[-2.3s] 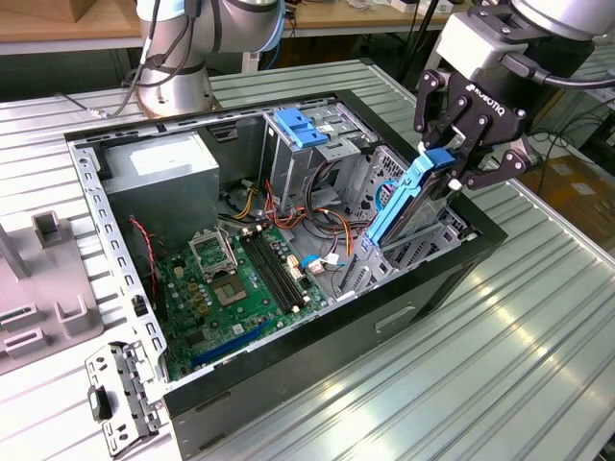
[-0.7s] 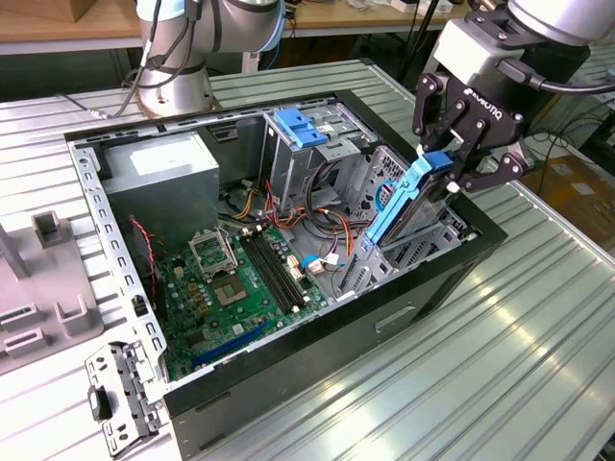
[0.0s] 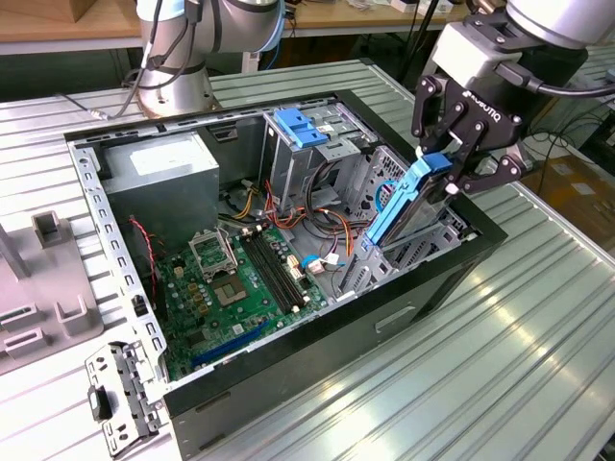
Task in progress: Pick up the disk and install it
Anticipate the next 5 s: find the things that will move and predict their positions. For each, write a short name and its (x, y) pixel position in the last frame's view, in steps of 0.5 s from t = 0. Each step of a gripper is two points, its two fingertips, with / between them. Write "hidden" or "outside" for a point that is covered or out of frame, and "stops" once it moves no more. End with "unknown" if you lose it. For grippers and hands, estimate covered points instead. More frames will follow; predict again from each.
hard disk in blue caddy: (427, 194) (426, 195) (425, 196) (425, 197) (425, 197) (422, 202) (408, 223) (389, 251) stops
gripper: (425, 176)/(441, 194) (425, 177)/(441, 195) (425, 178)/(440, 196) (424, 179)/(440, 196) (424, 179)/(440, 196) (424, 179)/(440, 197) (422, 176)/(442, 199) (434, 188)/(434, 189) stops

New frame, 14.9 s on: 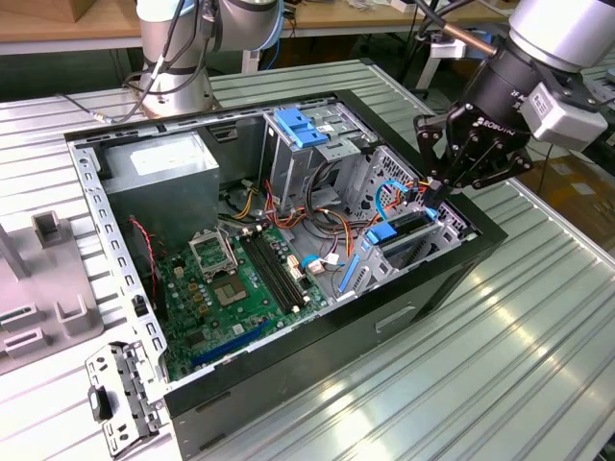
gripper: (437, 197)/(438, 197) (437, 198)/(438, 198) (437, 198)/(438, 198) (435, 198)/(440, 199) (427, 196)/(448, 200) (430, 197)/(450, 200) (432, 197)/(453, 201) (435, 198)/(455, 201) (437, 198)/(457, 201) stops

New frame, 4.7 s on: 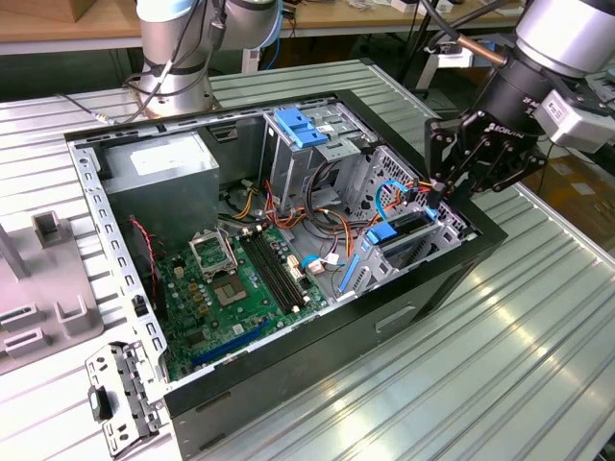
gripper: (440, 198)/(460, 201) (442, 198)/(462, 201) (443, 199)/(463, 202) (445, 199)/(465, 202) (448, 199)/(468, 202) (451, 198)/(470, 201) (453, 198)/(473, 200) (455, 196)/(475, 199) (453, 196)/(473, 200) (450, 192)/(469, 197) (448, 188)/(467, 193)

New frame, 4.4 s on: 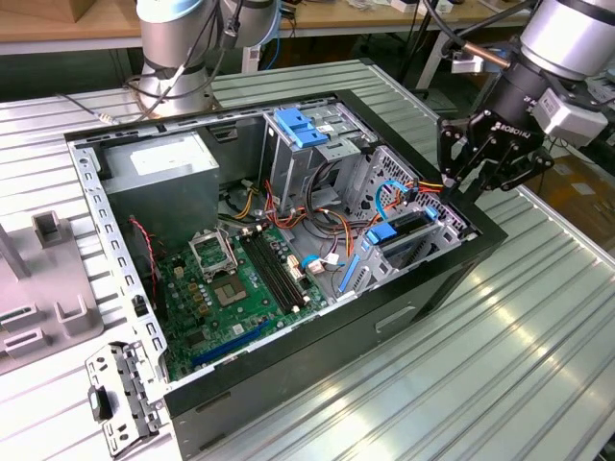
gripper: (450, 193)/(470, 197) (448, 189)/(467, 194) (449, 186)/(468, 191) (449, 184)/(468, 189) (450, 181)/(469, 187) (451, 180)/(470, 186) (451, 180)/(470, 186) (458, 183)/(463, 184) stops

